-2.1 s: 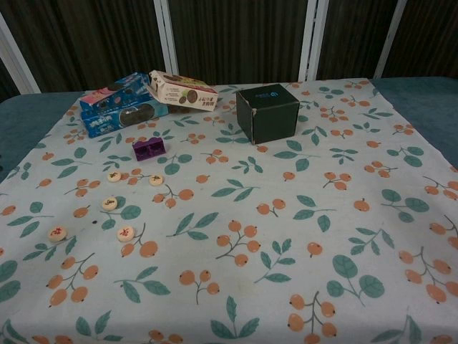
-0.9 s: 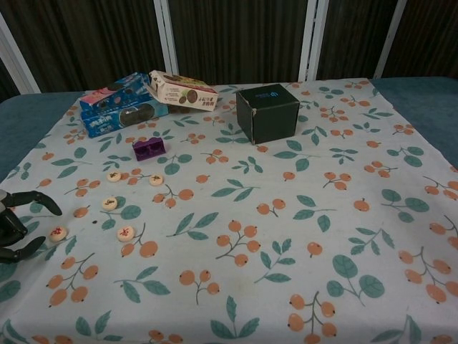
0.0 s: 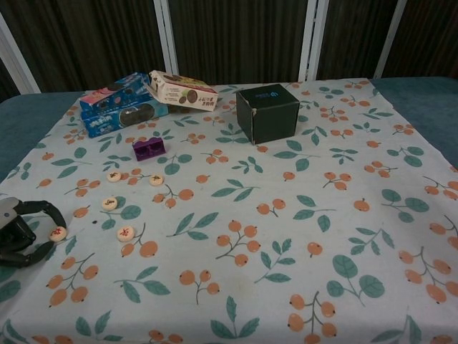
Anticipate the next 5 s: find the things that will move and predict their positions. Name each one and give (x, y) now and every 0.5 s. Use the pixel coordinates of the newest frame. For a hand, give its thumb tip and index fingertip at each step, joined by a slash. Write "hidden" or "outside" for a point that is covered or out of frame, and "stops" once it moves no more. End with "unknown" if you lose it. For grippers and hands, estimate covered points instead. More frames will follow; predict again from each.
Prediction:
round wooden chess piece with red character: (58, 234) (60, 227) (94, 199) (105, 197) (107, 200) stops
five-fingered robot hand: (53, 242)/(65, 227) (57, 236)/(67, 220) (92, 206)/(99, 192) (102, 204)/(110, 191) (105, 207)/(112, 193) (104, 204)/(113, 186) (102, 208)/(112, 191) (103, 208)/(114, 189) (104, 200)/(116, 175) (104, 204)/(115, 179) (106, 199)/(116, 174)

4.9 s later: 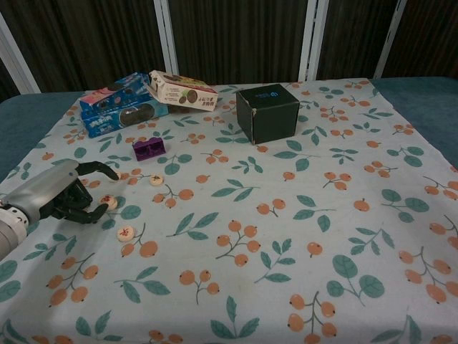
round wooden chess piece with black character: (114, 176) (114, 176) (114, 176) (114, 176) (114, 176) (117, 172) (120, 168) (109, 188) (107, 192) (106, 194) (107, 196)
five-fingered robot hand: (107, 204)/(117, 180) (103, 176)/(112, 150) (106, 170)/(113, 154) (113, 181)/(117, 169) (114, 181)/(118, 170) (118, 178)/(121, 167) (121, 175)/(125, 162) (109, 195)/(114, 182) (107, 198)/(112, 185) (106, 199)/(112, 185) (114, 190)/(123, 174)

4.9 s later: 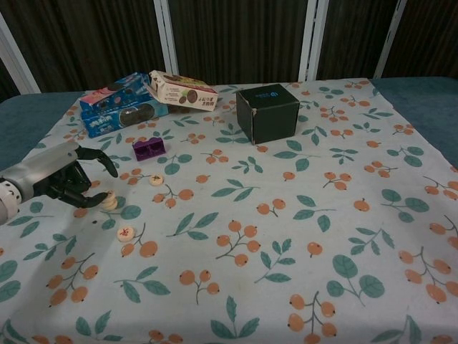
round wooden chess piece with black character: (156, 180) (156, 180) (156, 180) (156, 180) (156, 180) (157, 181) (142, 154) (109, 174) (105, 185) (106, 189) (106, 191)
five-fingered robot hand: (107, 193)/(116, 177) (142, 176)/(151, 161) (157, 179)/(162, 165) (152, 184)/(157, 171) (155, 186)/(159, 174) (157, 187)/(161, 175) (140, 161)/(147, 148) (108, 181)/(115, 168) (104, 192)/(110, 179) (104, 196)/(111, 183) (104, 198)/(113, 182)

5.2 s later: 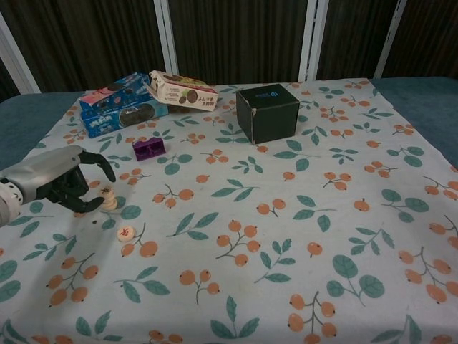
round wooden chess piece with red character: (125, 234) (125, 234) (125, 234) (125, 235) (125, 235) (122, 230) (113, 197) (104, 175) (104, 183) stops
five-fingered robot hand: (103, 199)/(114, 181) (106, 223)/(121, 201) (110, 244)/(125, 220) (117, 248)/(130, 226) (123, 246)/(133, 229) (120, 239)/(128, 224) (112, 206)/(120, 191) (104, 182)/(110, 168) (104, 191)/(110, 178) (104, 193)/(111, 178) (79, 193)/(95, 161)

